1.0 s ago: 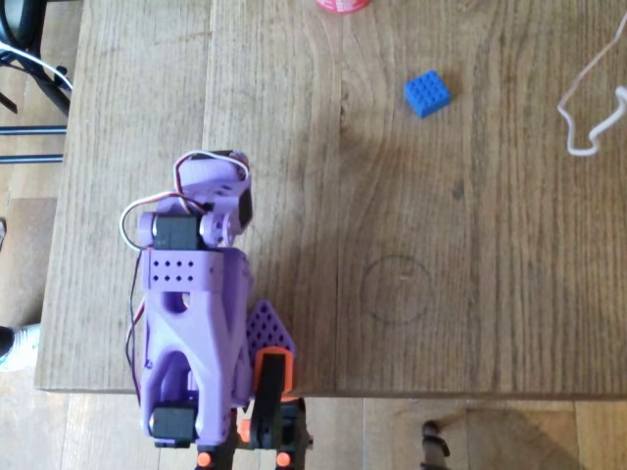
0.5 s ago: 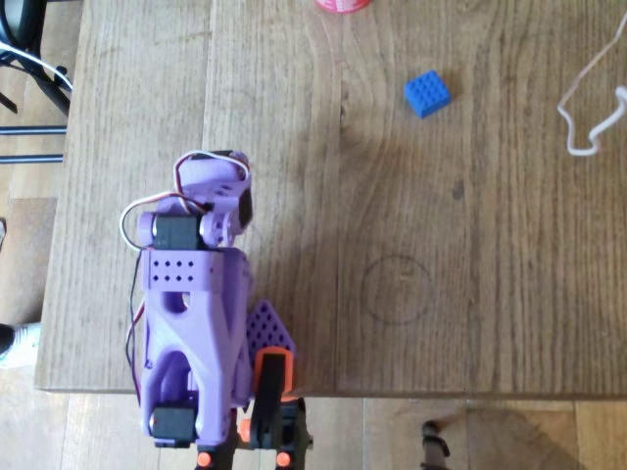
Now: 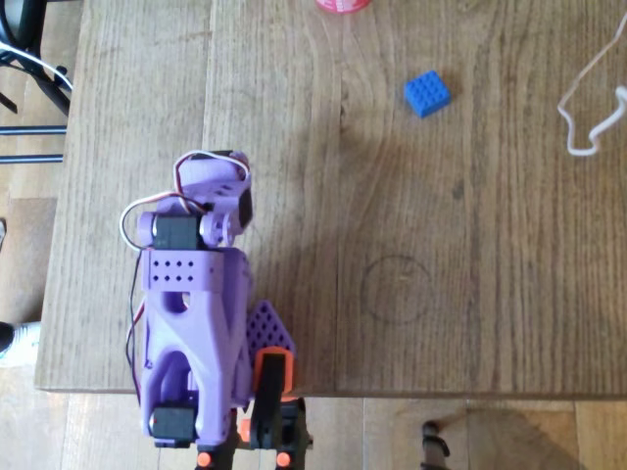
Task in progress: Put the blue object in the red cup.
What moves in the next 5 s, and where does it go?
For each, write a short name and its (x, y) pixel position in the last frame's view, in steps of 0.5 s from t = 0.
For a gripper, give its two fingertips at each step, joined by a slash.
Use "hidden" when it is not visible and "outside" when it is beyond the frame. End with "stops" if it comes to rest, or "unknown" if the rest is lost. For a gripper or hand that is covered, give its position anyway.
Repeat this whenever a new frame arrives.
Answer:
purple robot gripper: (238, 170)/(241, 159) (238, 170)/(241, 159) (238, 170)/(241, 159) (209, 178)/(209, 166) (228, 197)/(228, 186) (294, 112)/(302, 101) (359, 78)/(368, 68) (388, 80)/(397, 67) (394, 93)/(436, 44) (399, 107)/(472, 35) (411, 107)/(476, 50)

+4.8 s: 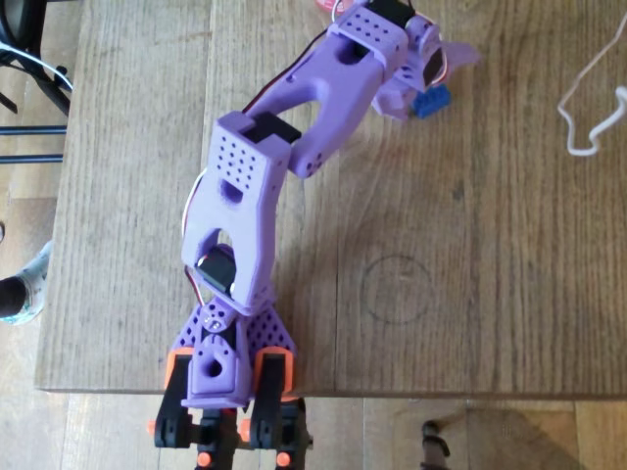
blue toy brick: (427, 94) (439, 67) (450, 39) hidden hidden hidden hidden hidden hidden hidden hidden
purple robot gripper: (406, 118)/(478, 57) (420, 90)/(473, 40) (434, 61)/(468, 23) outside outside outside outside outside outside (229, 112)/(231, 103) (222, 111)/(224, 102)

